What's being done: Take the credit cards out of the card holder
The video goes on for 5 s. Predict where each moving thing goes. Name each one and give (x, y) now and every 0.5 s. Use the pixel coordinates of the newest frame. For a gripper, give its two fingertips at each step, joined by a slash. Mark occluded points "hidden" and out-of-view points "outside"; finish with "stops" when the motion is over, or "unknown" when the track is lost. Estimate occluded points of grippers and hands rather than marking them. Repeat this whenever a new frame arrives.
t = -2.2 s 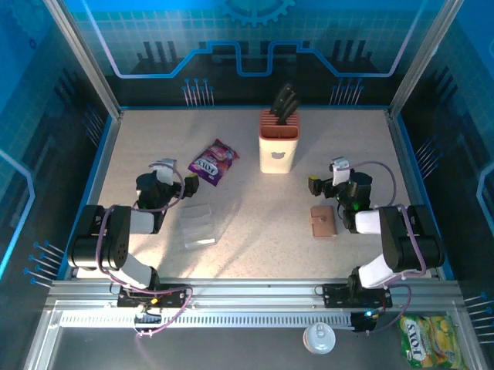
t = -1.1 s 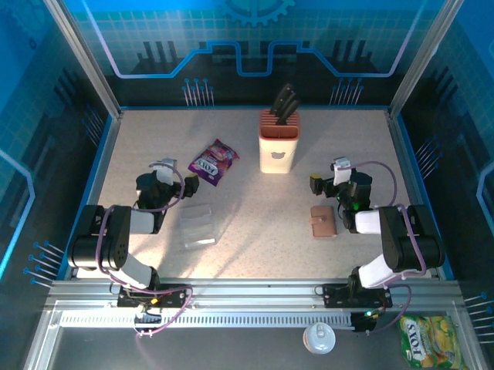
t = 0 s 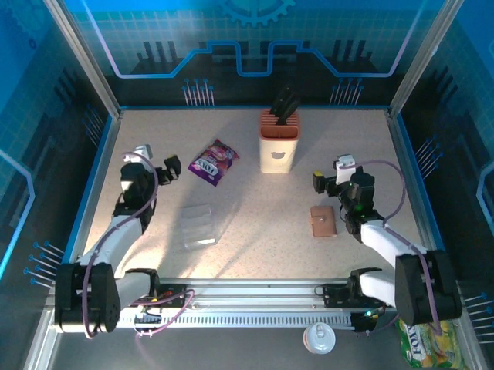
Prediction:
clear acrylic card stand: (198, 226) (198, 226) (198, 226) (198, 226) (198, 226) (198, 226) (198, 226) (199, 225) (213, 217) (242, 202) (261, 196)
robot's left gripper: (147, 163)/(173, 157) (148, 175)/(172, 162) (152, 183)/(177, 173) (154, 184)/(179, 175) (163, 198)/(187, 188) (173, 219)/(187, 213) (178, 217)/(183, 215) (180, 216)/(181, 216) (191, 208)/(191, 208) (236, 183)/(236, 183) (246, 184)/(246, 184)
robot's right gripper: (318, 172)/(346, 166) (321, 186)/(349, 182) (317, 197)/(343, 198) (313, 208)/(336, 212) (307, 212)/(332, 215) (308, 212)/(332, 214) (309, 212)/(334, 215) stops

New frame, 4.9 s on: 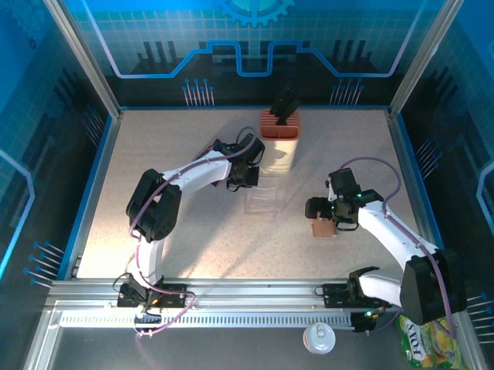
brown leather card holder: (323, 221) (323, 221) (323, 221) (323, 221) (323, 221) (321, 221) (312, 223) (283, 229) (270, 231) (256, 232) (249, 235)
robot's left gripper: (247, 183)/(247, 183) (244, 184)/(244, 184) (243, 179)/(244, 179) (241, 179)/(246, 179) (240, 178)/(247, 178) (232, 191)/(240, 189) (225, 200)/(233, 198) (209, 203)/(217, 199) (198, 205)/(206, 200) (196, 205)/(204, 200) (185, 203)/(193, 198)
robot's right gripper: (311, 211)/(336, 214) (310, 213)/(336, 215) (310, 216)/(335, 218) (309, 217)/(334, 220) (309, 217)/(335, 218) (311, 219)/(335, 219) (304, 221)/(324, 220) (270, 229)/(289, 223) (251, 234)/(270, 224) (242, 233)/(262, 222) (228, 236)/(247, 223)

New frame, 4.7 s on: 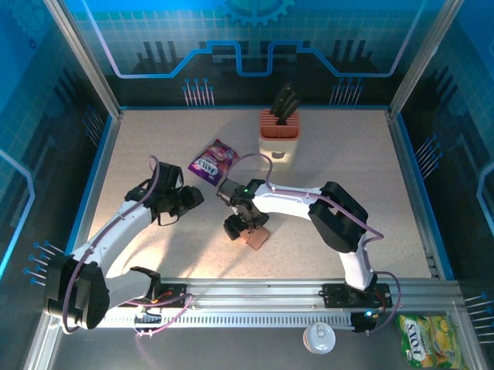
brown leather card holder: (252, 233) (248, 236) (244, 238) (253, 246) (263, 253) (267, 255) (267, 255) (266, 254) (265, 253) (263, 249) (259, 240)
robot's left gripper: (193, 205)/(201, 200) (179, 205)/(188, 198) (171, 206)/(179, 199) (170, 207)/(178, 200) (171, 208)/(179, 201) (173, 208)/(181, 200) (174, 207)/(183, 200) (169, 195)/(180, 190) stops
robot's right gripper: (236, 234)/(256, 222) (224, 236)/(244, 222) (217, 240)/(235, 225) (213, 258)/(230, 241) (232, 269)/(251, 252) (242, 258)/(268, 248) (256, 251)/(285, 257) (252, 250)/(278, 258) (254, 246)/(278, 253) (254, 246)/(276, 251) (249, 237)/(271, 236)

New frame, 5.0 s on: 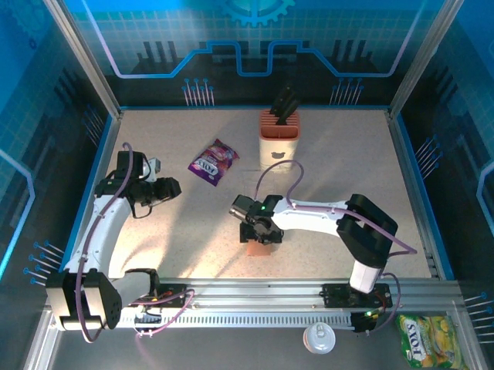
robot's left gripper: (167, 196)/(178, 191) (187, 207)/(199, 202) (208, 222)/(219, 216) (223, 223)/(233, 218) (230, 223)/(235, 220) (226, 227)/(230, 224) (224, 227)/(229, 224) (227, 228)/(231, 226) (235, 229)/(239, 227) stops
robot's right gripper: (249, 237)/(271, 237) (249, 234)/(270, 232) (245, 233)/(268, 233) (248, 231)/(271, 231) (259, 233)/(271, 233) (251, 232)/(261, 231) (253, 234)/(262, 233) (255, 234)/(260, 234) (257, 234)/(260, 234) (263, 232)/(268, 232) (267, 236)/(272, 236)

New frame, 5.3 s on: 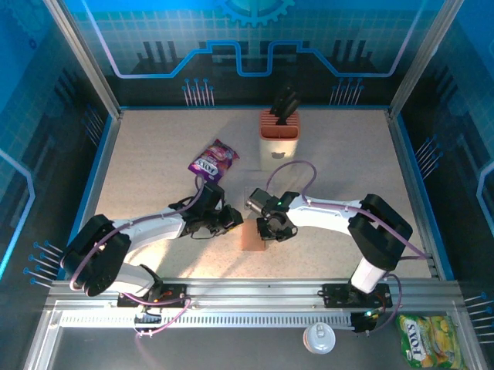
robot's left gripper: (238, 225)/(242, 222) (239, 226)/(243, 223) (242, 228)/(245, 227) (243, 230)/(246, 229) (242, 231)/(245, 229) (238, 232)/(241, 231) (234, 237)/(237, 235) (233, 237)/(236, 236) (235, 236)/(237, 234) (234, 236)/(236, 235) (229, 234)/(232, 233)
robot's right gripper: (267, 235)/(272, 235) (267, 236)/(271, 236) (267, 233)/(269, 233) (267, 229)/(269, 229) (260, 227)/(262, 227) (258, 227)/(259, 227) (253, 225)/(254, 225) (264, 223)/(266, 223) (289, 231)/(291, 231) (288, 234)/(289, 234) (280, 234)/(281, 234)

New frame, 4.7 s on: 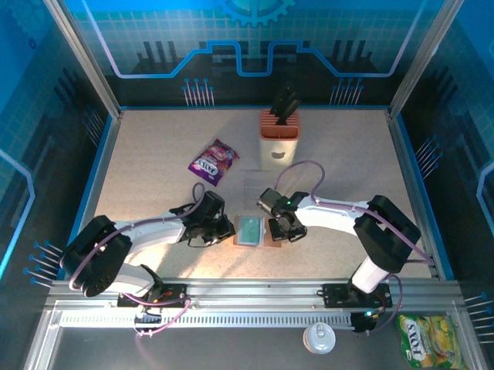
robot's right gripper: (283, 234)/(284, 234) (281, 234)/(282, 233) (282, 233)/(285, 232) (282, 232)/(285, 231) (282, 231)/(285, 231) (285, 231)/(287, 231) (285, 232)/(289, 231) (287, 233)/(296, 231) (293, 232)/(304, 230) (285, 225)/(295, 223) (265, 225)/(276, 224)

